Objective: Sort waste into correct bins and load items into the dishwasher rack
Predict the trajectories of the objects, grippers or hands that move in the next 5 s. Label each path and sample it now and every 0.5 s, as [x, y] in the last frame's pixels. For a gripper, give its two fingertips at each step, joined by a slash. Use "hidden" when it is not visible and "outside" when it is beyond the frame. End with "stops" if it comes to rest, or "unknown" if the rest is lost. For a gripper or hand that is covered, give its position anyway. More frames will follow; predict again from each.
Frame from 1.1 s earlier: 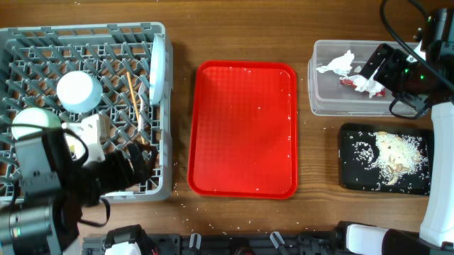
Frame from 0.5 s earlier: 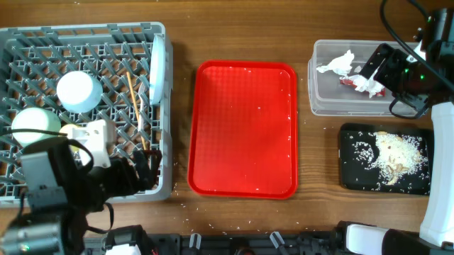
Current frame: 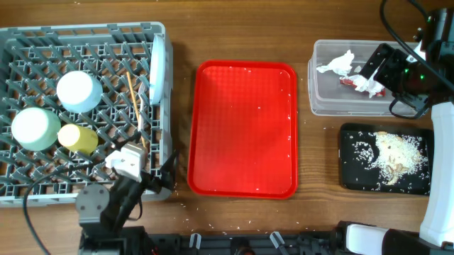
robot's left gripper: [140, 133]/[177, 148] [125, 134]/[160, 135] [115, 138]/[148, 133] stops
robot's right gripper: [367, 67]/[404, 90] [367, 67]/[404, 90] [367, 67]/[404, 90] [367, 67]/[404, 90] [393, 68]/[435, 92] [342, 121]/[376, 125] [330, 127]/[362, 125] [316, 132]/[353, 127] [321, 131]/[360, 127] stops

